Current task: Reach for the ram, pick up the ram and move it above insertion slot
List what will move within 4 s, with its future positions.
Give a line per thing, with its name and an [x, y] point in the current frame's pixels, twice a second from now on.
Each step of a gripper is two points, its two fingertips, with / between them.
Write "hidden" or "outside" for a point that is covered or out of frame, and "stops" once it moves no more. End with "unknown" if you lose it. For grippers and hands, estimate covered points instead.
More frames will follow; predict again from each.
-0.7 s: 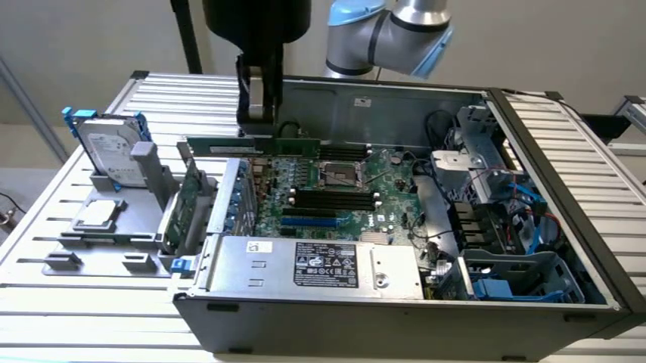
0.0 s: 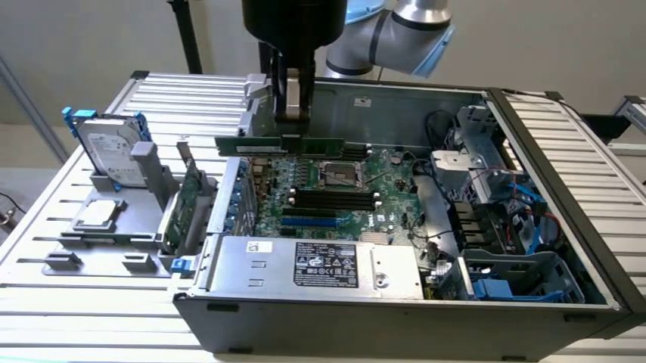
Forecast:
green RAM stick: [280, 146] [292, 139] [302, 132] [311, 126] [319, 125] [327, 124] [333, 126] [337, 128] [339, 129]
gripper: [301, 143]/[301, 145] [313, 137]/[313, 139] [322, 130]/[322, 132] [329, 124]/[329, 125] [335, 120]/[335, 122] [341, 121]/[342, 122] [349, 124]/[349, 125] [353, 127]/[353, 128] [354, 127]/[354, 129]

